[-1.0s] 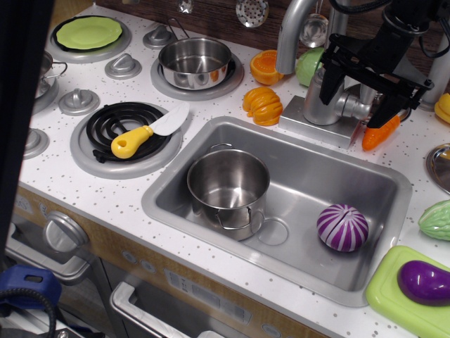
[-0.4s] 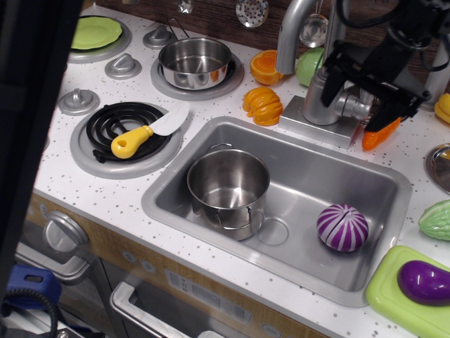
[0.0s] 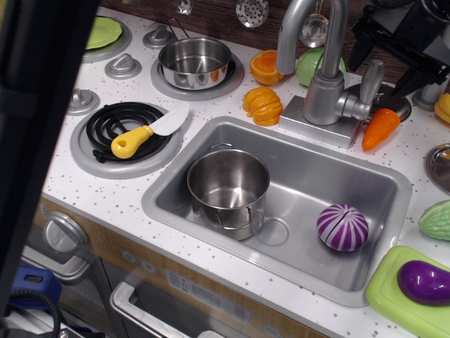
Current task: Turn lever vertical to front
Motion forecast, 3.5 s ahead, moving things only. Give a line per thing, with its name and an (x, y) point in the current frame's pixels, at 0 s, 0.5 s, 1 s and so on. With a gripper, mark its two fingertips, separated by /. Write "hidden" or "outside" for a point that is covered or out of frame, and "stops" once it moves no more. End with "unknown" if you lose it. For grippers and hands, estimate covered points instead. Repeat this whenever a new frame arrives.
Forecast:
silver faucet lever: (368, 89) (368, 89) (367, 90) (365, 96) (362, 106) (360, 114) (357, 123) (357, 123)
black gripper: (352, 70)/(396, 95) (352, 67)/(395, 92) (354, 75)/(380, 92) (352, 90)/(377, 103) (345, 111)/(370, 123) (341, 124)/(365, 136) (337, 138)/(361, 149) (336, 138)/(361, 149)

